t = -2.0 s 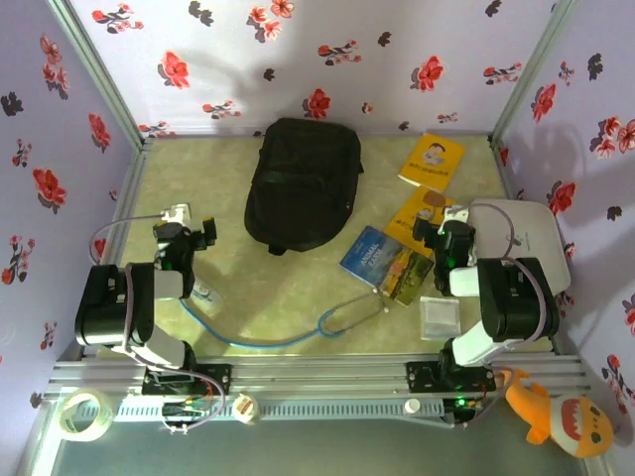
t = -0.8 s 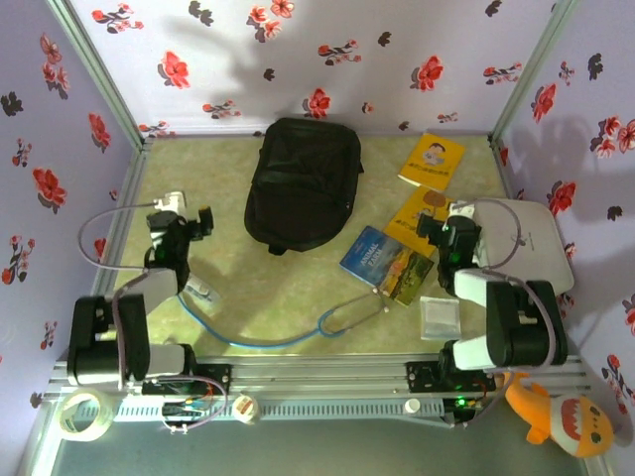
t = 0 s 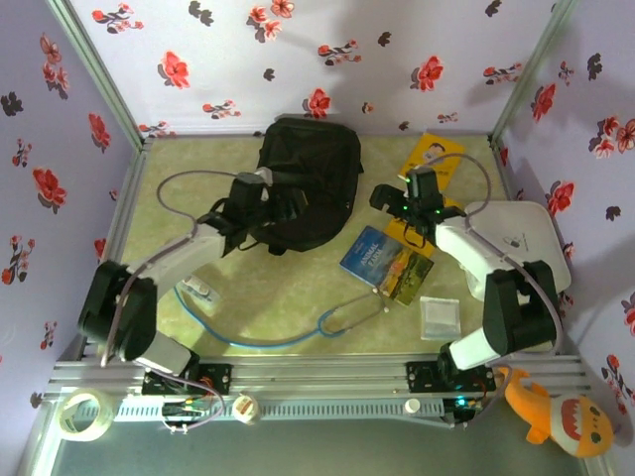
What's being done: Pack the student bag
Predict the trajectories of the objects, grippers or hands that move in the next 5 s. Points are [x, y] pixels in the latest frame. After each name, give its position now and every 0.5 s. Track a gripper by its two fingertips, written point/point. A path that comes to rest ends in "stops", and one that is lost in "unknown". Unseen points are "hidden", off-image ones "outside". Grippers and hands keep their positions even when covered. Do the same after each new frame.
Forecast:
black backpack: [304, 184] [302, 185] [293, 193] [284, 201] [275, 208] stops
robot's left gripper: [273, 208]/[299, 198] [265, 227]/[289, 215] [219, 236]/[245, 221] [272, 235]/[290, 226] [289, 241]/[300, 234] [295, 236]/[304, 230] [296, 235]/[304, 230] [295, 240]/[301, 236] [296, 240]/[299, 238] stops
robot's right gripper: [379, 197]/[408, 209] [352, 202]/[380, 214] [319, 212]/[342, 223] [318, 214]/[327, 219] [319, 221]/[325, 225] stops

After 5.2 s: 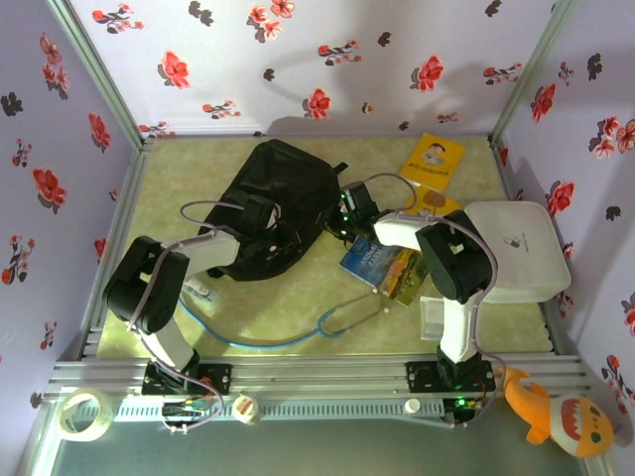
black backpack: [274, 209] [272, 208] [271, 208] [270, 200] [273, 193] [277, 192] [279, 193] [282, 193] [283, 193] [284, 193] [290, 193]
robot's left gripper: [298, 241]/[298, 241] [291, 243]/[291, 243] [284, 244]/[284, 244] [265, 247]/[265, 247] [259, 243]/[259, 243] [276, 241]/[276, 241] [260, 244]/[260, 244] [251, 244]/[251, 244] [249, 241]/[260, 238] [257, 242]/[262, 241] [251, 241]/[251, 241]
robot's right gripper: [320, 224]/[325, 227] [321, 223]/[326, 226] [321, 224]/[325, 226] [322, 221]/[323, 222] [323, 209]/[334, 215] [307, 222]/[319, 234] [310, 229]/[313, 231] [317, 230]/[320, 232] [317, 230]/[320, 232] [317, 230]/[320, 232] [328, 228]/[329, 228]

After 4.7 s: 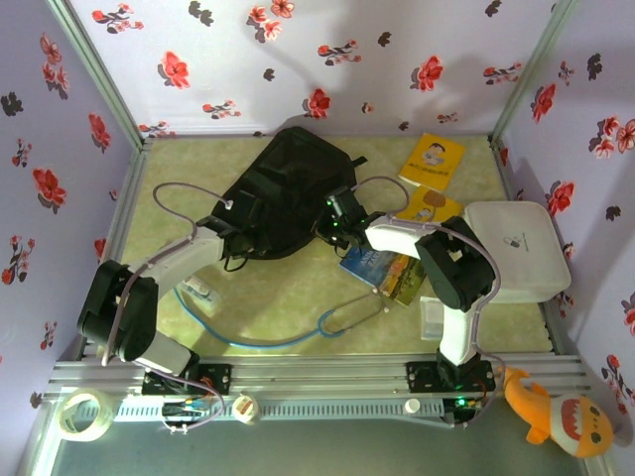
black backpack: [284, 193] [295, 193] [301, 200] [299, 202] [283, 207] [277, 210] [277, 210] [281, 210] [285, 209] [290, 207] [291, 206]
robot's left gripper: [259, 242]/[259, 242] [251, 242]/[251, 242] [287, 248]/[287, 248] [301, 253]/[302, 253] [309, 262]/[309, 262] [322, 258]/[322, 258] [319, 256]/[319, 256] [293, 264]/[293, 264] [283, 261]/[283, 261] [318, 256]/[318, 256] [320, 261]/[321, 261]
robot's right gripper: [318, 231]/[319, 231] [331, 226]/[333, 227] [337, 229]/[350, 242] [331, 240]/[340, 252] [325, 233]/[330, 238] [335, 221]/[347, 232] [328, 238]/[335, 245] [337, 232]/[341, 234] [343, 223]/[352, 228] [342, 244]/[358, 259] [338, 245]/[347, 255]

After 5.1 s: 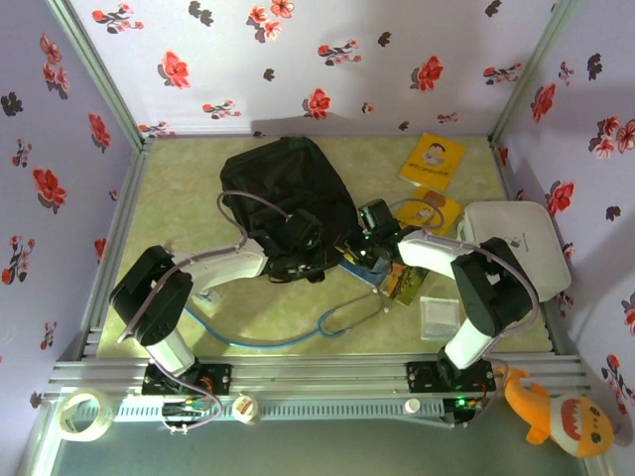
robot's left gripper: [321, 259]/[321, 259] [305, 254]/[305, 254] [294, 256]/[294, 256] [293, 254]/[293, 254] [287, 254]/[287, 254] [286, 258]/[286, 258] [293, 256]/[293, 256] [276, 258]/[276, 258] [274, 257]/[274, 257] [280, 252]/[281, 252] [290, 249]/[290, 249]
robot's right gripper: [339, 246]/[346, 253] [348, 240]/[352, 244] [348, 238]/[350, 240] [349, 238]/[350, 239] [349, 238]/[350, 239] [349, 233]/[360, 240] [335, 241]/[350, 254] [342, 244]/[345, 246] [346, 241]/[348, 242] [349, 234]/[359, 242] [331, 239]/[345, 257]

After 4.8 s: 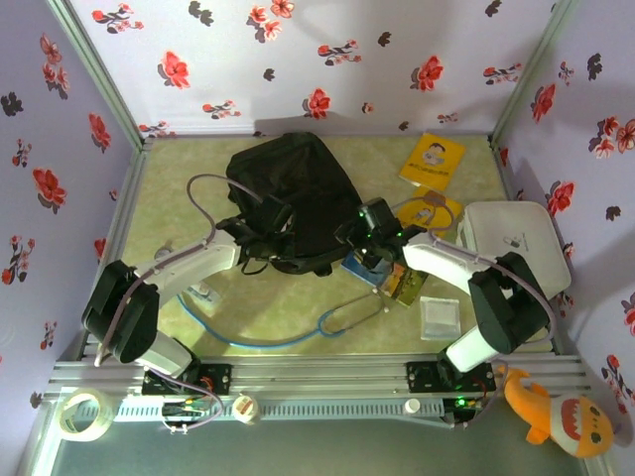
black backpack: [296, 201] [296, 202] [297, 202] [297, 201] [297, 199] [293, 197] [291, 196] [289, 196] [278, 195] stops
blue Animal Farm book: [388, 265] [388, 265] [388, 265] [388, 265] [388, 265] [388, 265] [388, 265] [388, 265] [388, 265] [374, 251] [369, 245]
robot's left gripper: [289, 249]/[289, 249] [285, 253]/[285, 253] [274, 252]/[274, 252] [263, 241]/[263, 241] [255, 229]/[255, 229] [231, 220]/[240, 219] [218, 208]/[241, 200] [268, 216]/[287, 207] [250, 207]/[267, 199] [241, 187]/[262, 177] [291, 229]/[317, 213]
robot's right gripper: [341, 237]/[356, 254] [334, 242]/[339, 247] [340, 244]/[341, 245] [345, 241]/[346, 241] [342, 237]/[343, 238] [322, 237]/[327, 242] [336, 216]/[357, 229] [368, 234]/[391, 247] [357, 243]/[378, 255] [345, 224]/[363, 238] [357, 208]/[375, 220]

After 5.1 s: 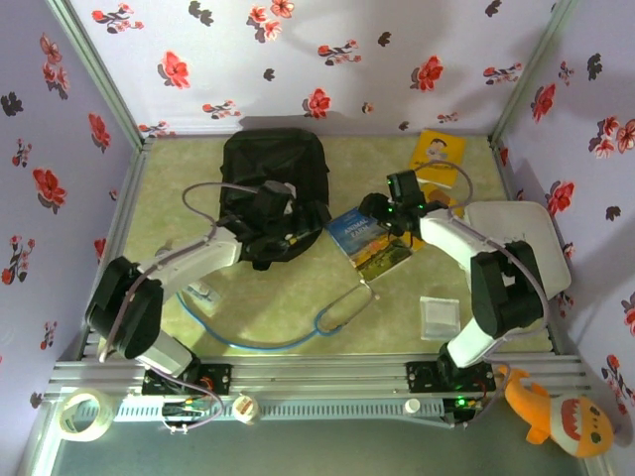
blue Animal Farm book: [369, 244] [370, 242] [370, 242] [371, 241] [372, 238] [373, 235] [364, 223] [333, 180] [329, 172] [329, 169] [343, 178]
robot's left gripper: [302, 231]/[327, 216] [333, 255]/[353, 245] [338, 253]/[355, 245] [343, 252]/[357, 246] [347, 247]/[355, 243] [356, 242]/[363, 238] [356, 235]/[358, 234] [315, 185]/[316, 184] [312, 181]/[313, 179] [312, 178]/[313, 176] [275, 200]/[301, 189]
robot's right gripper: [365, 209]/[384, 221] [378, 232]/[396, 240] [380, 238]/[397, 247] [381, 238]/[397, 247] [382, 237]/[398, 247] [382, 237]/[398, 246] [379, 235]/[395, 246] [373, 201]/[383, 222] [355, 185]/[353, 207] [350, 183]/[348, 191] [361, 191]/[362, 192]

